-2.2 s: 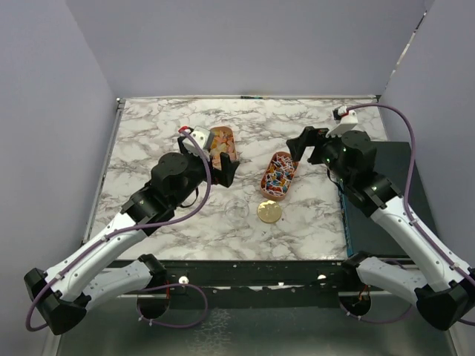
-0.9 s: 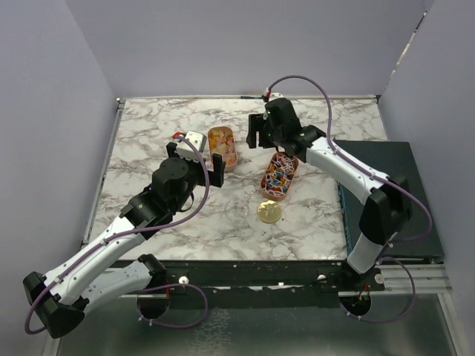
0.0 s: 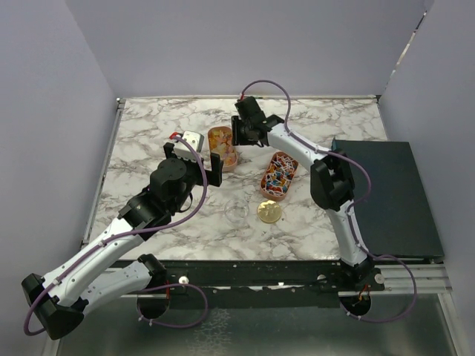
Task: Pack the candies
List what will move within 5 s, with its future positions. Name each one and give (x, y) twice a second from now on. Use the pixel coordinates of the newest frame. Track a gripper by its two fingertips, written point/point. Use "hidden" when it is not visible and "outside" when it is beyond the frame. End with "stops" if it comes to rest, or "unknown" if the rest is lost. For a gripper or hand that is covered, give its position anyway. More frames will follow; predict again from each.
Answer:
oval tray of orange gummy candies: (223, 148) (223, 148) (223, 148) (225, 155) (230, 166) stops
oval tray of lollipops: (279, 176) (279, 176) (279, 176) (279, 176) (279, 176) (279, 176) (279, 176) (279, 176) (277, 173) (271, 167) (264, 162)
robot's right gripper: (232, 144)/(240, 143) (234, 150)/(238, 150) (234, 152)/(235, 152) (237, 158)/(237, 158) (244, 172)/(244, 172) (247, 162)/(250, 162) (259, 167)/(264, 167) (262, 173)/(268, 173) (264, 173)/(265, 173) (257, 168)/(257, 168) (248, 165)/(253, 165)

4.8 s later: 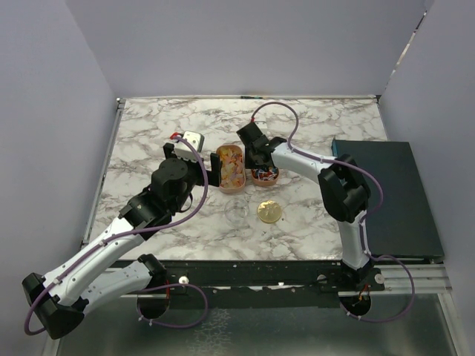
clear plastic scoop: hidden hidden hidden hidden hidden hidden hidden (182, 199) (183, 197) (185, 193) (191, 191)
robot's left gripper: (192, 154)/(221, 161) (192, 154)/(221, 161) (190, 165)/(218, 164) (160, 183)/(183, 170) (165, 188)/(181, 174) (171, 184)/(182, 173) (176, 180)/(179, 176) (178, 179)/(178, 179) (176, 176)/(176, 176) (178, 169)/(178, 169) (185, 167)/(185, 167)
robot's right gripper: (251, 166)/(251, 166) (250, 161)/(256, 161) (263, 169)/(270, 168) (267, 177)/(274, 176) (266, 182)/(274, 181) (267, 184)/(274, 182) (266, 184)/(274, 183) (268, 186)/(275, 185) (259, 186)/(266, 182) (219, 194)/(231, 181) (195, 195)/(208, 184)

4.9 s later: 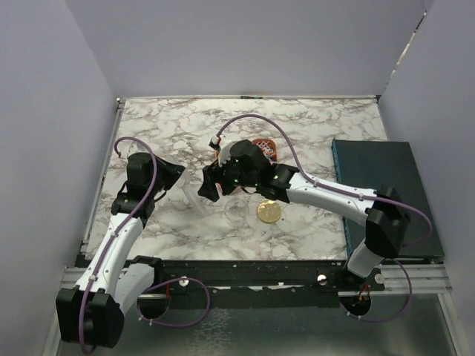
clear plastic scoop: (190, 191) (193, 191) (196, 191) (209, 184) (236, 179) (260, 196) (269, 216) (270, 222) (268, 220) (266, 210) (261, 201)
robot's left gripper: (184, 167)/(184, 167) (187, 167)/(187, 167) (188, 167)/(188, 167) (183, 170)/(197, 157) (189, 153)/(207, 148) (231, 161)/(247, 169) (241, 174)/(250, 188) (250, 195)/(251, 200) (251, 201)/(251, 201) (247, 198)/(247, 198) (236, 191)/(236, 191)
robot's right gripper: (198, 194)/(212, 182) (188, 200)/(200, 191) (189, 199)/(193, 197) (198, 196)/(201, 194) (246, 188)/(248, 187) (263, 208)/(265, 205) (278, 232)/(279, 229) (277, 239)/(278, 236) (278, 241)/(280, 230) (278, 218)/(289, 199) (272, 214)/(281, 192)

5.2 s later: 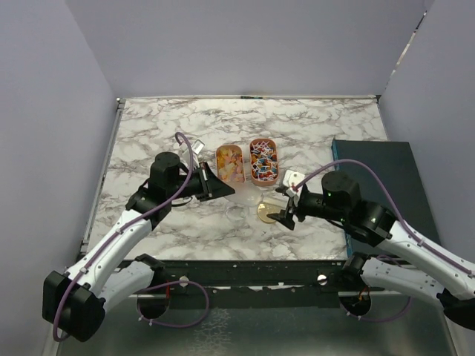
clear plastic scoop: (258, 197) (259, 202) (259, 201) (259, 201) (258, 194) (269, 182) (279, 178) (281, 177) (277, 173) (273, 168) (271, 167)
robot's left gripper: (234, 190)/(235, 190) (236, 195)/(236, 195) (235, 195)/(236, 195) (235, 195)/(235, 195) (224, 192)/(236, 189) (198, 176)/(221, 176) (195, 177)/(218, 181) (198, 180)/(222, 188) (200, 182)/(225, 191) stops
robot's right gripper: (267, 215)/(274, 191) (262, 212)/(267, 193) (260, 209)/(263, 199) (260, 207)/(261, 201) (261, 202)/(263, 196) (270, 188)/(274, 184) (282, 184)/(287, 181) (280, 185)/(284, 183) (277, 181)/(282, 179) (272, 177)/(277, 176) (269, 175)/(274, 174)

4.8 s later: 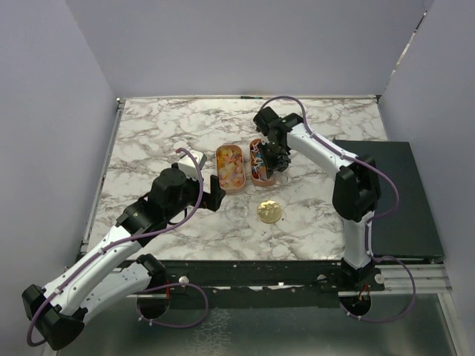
clear plastic scoop: (272, 167) (269, 168) (269, 171) (271, 173) (273, 174) (274, 176) (272, 178) (269, 191) (269, 211) stops
robot's left gripper: (200, 182)/(225, 191) (200, 182)/(225, 191) (200, 183)/(225, 191) (199, 183)/(224, 191) (198, 183)/(223, 191) (197, 183)/(222, 191) (195, 181)/(220, 189) (188, 178)/(215, 184) (178, 174)/(207, 178) stops
robot's right gripper: (271, 177)/(275, 175) (269, 177)/(273, 176) (269, 178)/(274, 177) (273, 180)/(277, 179) (274, 181)/(279, 179) (276, 181)/(281, 179) (276, 177)/(280, 174) (270, 196)/(273, 191) (273, 215)/(274, 209) (273, 219)/(274, 213) (277, 216)/(278, 210)

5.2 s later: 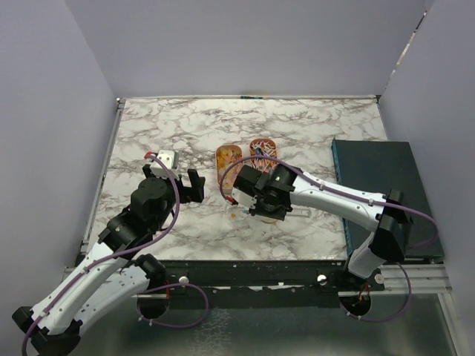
clear plastic scoop: (270, 211) (267, 208) (265, 207) (264, 207) (263, 205) (261, 205) (263, 208) (260, 205) (267, 187) (275, 179) (281, 179)
robot's left gripper: (175, 174)/(204, 177) (175, 174)/(203, 177) (176, 174)/(204, 178) (193, 178)/(219, 186) (210, 185)/(232, 196) (212, 186)/(235, 197) (215, 185)/(237, 197) (205, 182)/(229, 192) (191, 175)/(218, 182) stops
robot's right gripper: (279, 215)/(280, 210) (280, 210)/(281, 205) (277, 207)/(278, 201) (268, 208)/(269, 202) (263, 208)/(265, 202) (264, 210)/(266, 204) (267, 212)/(268, 205) (265, 209)/(267, 203) (272, 186)/(275, 182) (277, 182)/(282, 179) (278, 182)/(283, 181)

